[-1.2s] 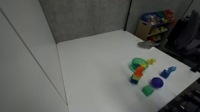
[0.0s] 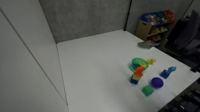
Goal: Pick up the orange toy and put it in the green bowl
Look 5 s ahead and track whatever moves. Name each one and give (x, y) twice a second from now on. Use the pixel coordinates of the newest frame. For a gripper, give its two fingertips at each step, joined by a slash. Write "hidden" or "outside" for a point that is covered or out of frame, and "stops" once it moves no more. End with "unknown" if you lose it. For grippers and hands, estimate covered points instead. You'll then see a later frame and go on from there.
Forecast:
gripper: outside outside outside outside (181, 30)/(176, 38) (164, 38)/(160, 44) (164, 39)/(160, 46) (159, 46)/(154, 53) (152, 54)/(146, 61) (147, 60)/(141, 67) (144, 64)/(139, 71)

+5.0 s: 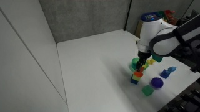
orange toy duck: (139, 72) (138, 69) (138, 66) (138, 58) (138, 56) (137, 60) (137, 62) stops
gripper: (144, 64)/(139, 71) (141, 68)/(139, 72) (140, 63)/(138, 65) (140, 54)/(138, 56) (140, 53)/(137, 55) (140, 54)/(136, 56) (144, 52)/(136, 56) (150, 54)/(143, 58) (161, 53)/(154, 58) (170, 48)/(163, 53) (171, 43)/(164, 48)

